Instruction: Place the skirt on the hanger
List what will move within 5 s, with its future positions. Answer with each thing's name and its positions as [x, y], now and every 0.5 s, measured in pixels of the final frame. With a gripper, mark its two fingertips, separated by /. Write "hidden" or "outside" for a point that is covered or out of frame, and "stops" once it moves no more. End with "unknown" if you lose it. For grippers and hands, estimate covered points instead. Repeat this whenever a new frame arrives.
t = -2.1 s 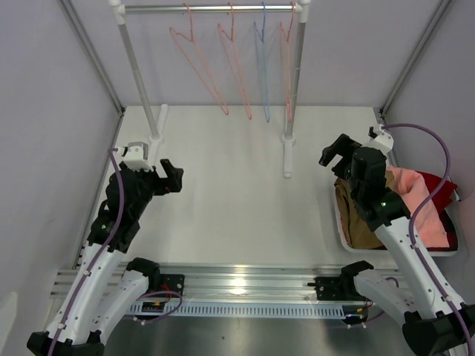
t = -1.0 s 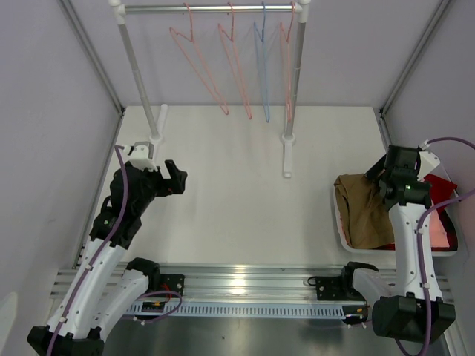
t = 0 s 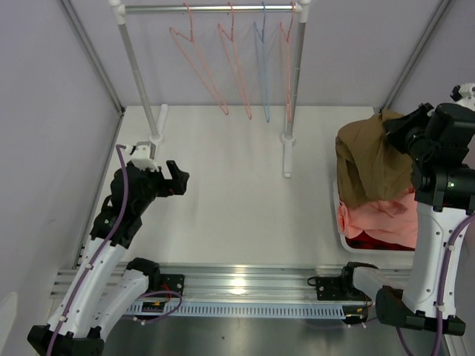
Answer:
brown skirt: [375, 157] [315, 169] [271, 187] [261, 197] [261, 197] [260, 195] [258, 192] [259, 187] [247, 191] [232, 200] [229, 198]
robot's left gripper: [162, 174]/[187, 174] [162, 174]/[187, 174] [168, 175]/[192, 176] [210, 189]/[230, 194] [245, 211]/[266, 218] [255, 207]/[266, 209] [244, 193]/[244, 193] [231, 171]/[231, 171] [215, 178]/[215, 178] [211, 198]/[224, 197] [216, 217]/[233, 224]
robot's right gripper: [390, 123]/[390, 123] [315, 120]/[315, 120] [262, 166]/[270, 166] [274, 167]/[296, 170] [292, 192]/[311, 196] [282, 195]/[298, 198] [289, 192]/[289, 192] [290, 159]/[290, 159] [281, 163]/[281, 163] [257, 196]/[257, 196] [252, 179]/[252, 179]

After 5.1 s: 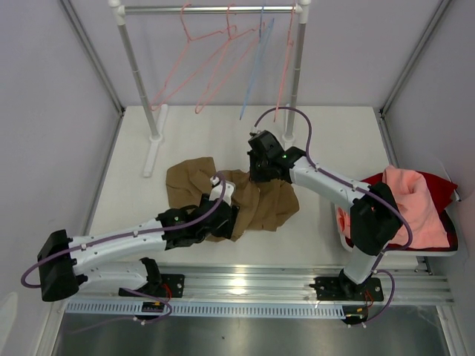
brown skirt: [229, 197] [229, 197] [229, 197] [229, 197] [229, 198] [229, 199] [229, 202] [230, 205] [232, 204] [241, 186] [250, 175]
robot's left gripper: [216, 217]/[233, 224] [227, 220]/[246, 231] [229, 220]/[245, 229] [232, 215]/[233, 215] [225, 214]/[225, 215] [224, 215]/[225, 215] [225, 215]/[226, 215] [227, 214]/[227, 214] [222, 206]/[222, 207] [214, 163]/[214, 163] [193, 152]/[194, 152]
robot's right gripper: [252, 179]/[252, 179] [252, 180]/[252, 180] [252, 180]/[252, 180] [253, 181]/[253, 181] [261, 173]/[278, 174] [281, 175]/[295, 177] [273, 177]/[288, 180] [268, 171]/[283, 174] [275, 174]/[275, 174] [288, 129]/[288, 129] [287, 123]/[287, 123]

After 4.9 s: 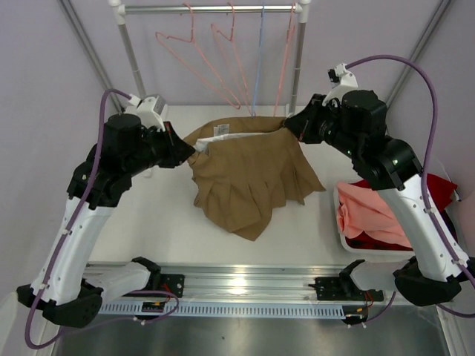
brown skirt: [250, 171] [252, 209] [245, 209] [240, 209] stops
pink wire hanger: [197, 62] [198, 62] [197, 64] [196, 64] [197, 65] [197, 65] [193, 64] [187, 63] [185, 60] [179, 63] [181, 97]
robot's left gripper: [194, 150]/[194, 149] [209, 215]/[210, 215] [208, 216]/[215, 214] [202, 183]/[214, 182] [194, 123]/[210, 120] [179, 82]/[199, 75] [183, 56]/[199, 51] [189, 50]/[190, 50] [186, 42]/[186, 42] [182, 44]/[182, 44] [179, 78]/[179, 78]
robot's right gripper: [288, 121]/[288, 121] [285, 199]/[285, 199] [281, 215]/[281, 215] [280, 211]/[283, 211] [277, 210]/[291, 209] [279, 206]/[295, 206] [281, 204]/[296, 203] [283, 202]/[296, 202] stops

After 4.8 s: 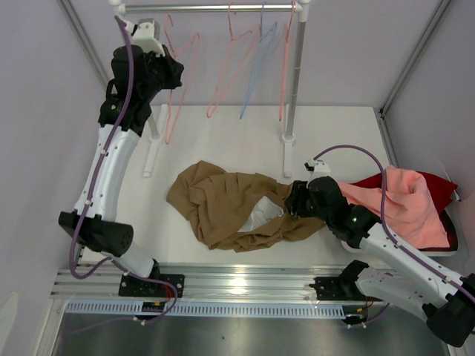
pink wire hanger: [180, 80] [182, 137] [204, 192] [211, 208] [218, 223] [221, 226] [227, 231] [234, 235] [232, 233] stops
robot's left gripper: [182, 66]/[182, 66] [182, 120]/[182, 120] [208, 179]/[208, 179] [225, 207]/[225, 207] [226, 217]/[226, 217] [228, 222]/[228, 222] [236, 228]/[236, 228] [246, 234]/[246, 234] [245, 231]/[245, 231] [241, 229]/[241, 229] [241, 228]/[241, 228]
robot's right gripper: [285, 202]/[297, 201] [286, 204]/[296, 203] [285, 212]/[290, 211] [288, 220]/[294, 219] [284, 208]/[290, 208] [279, 211]/[286, 211] [282, 215]/[286, 215] [294, 227]/[295, 227] [295, 230]/[297, 230] [294, 228]/[297, 228] [290, 216]/[293, 216]

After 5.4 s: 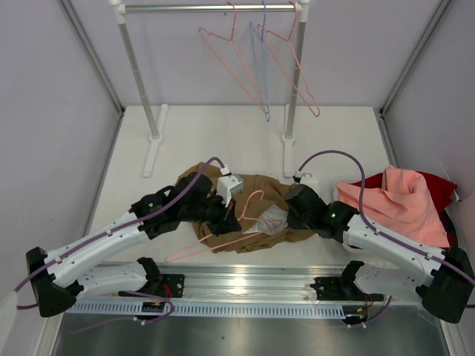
pink wire hanger: [229, 231] [229, 230] [229, 229] [229, 229] [231, 230] [233, 230] [236, 229] [239, 229] [240, 231] [243, 233] [243, 234]
robot's left gripper: [241, 228]/[241, 228] [241, 228]/[241, 228] [242, 226]/[242, 226] [241, 227]/[241, 227] [241, 229]/[241, 229] [246, 225]/[246, 225] [247, 226]/[247, 226] [250, 225]/[250, 225] [251, 227]/[251, 227] [253, 231]/[253, 231] [251, 232]/[251, 232]
robot's right gripper: [288, 219]/[291, 219] [287, 222]/[291, 222] [287, 222]/[289, 222] [290, 220]/[290, 220] [291, 212]/[291, 212] [290, 213]/[290, 213] [293, 212]/[293, 212] [297, 216]/[297, 216] [298, 219]/[302, 219] [299, 219]/[308, 220] [297, 215]/[309, 218]

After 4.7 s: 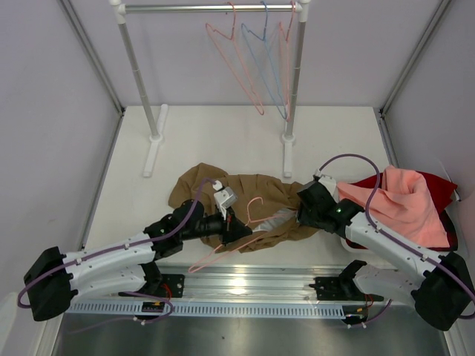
pink wire hanger: [243, 234] [242, 234] [241, 234] [241, 234] [244, 234] [249, 234] [254, 233] stops
robot's left gripper: [252, 231]/[252, 231] [251, 232]/[251, 232] [249, 232]/[249, 232] [249, 232]/[249, 232] [252, 232]/[252, 232] [257, 232]/[257, 232] [263, 231]/[263, 231] stops
robot's right gripper: [299, 217]/[309, 219] [296, 213]/[309, 216] [294, 210]/[309, 214] [295, 210]/[310, 213] [296, 209]/[311, 213] [297, 210]/[313, 214] [299, 210]/[313, 213] [305, 202]/[309, 203] [303, 198]/[308, 199] [301, 199]/[306, 199] [301, 202]/[304, 202]

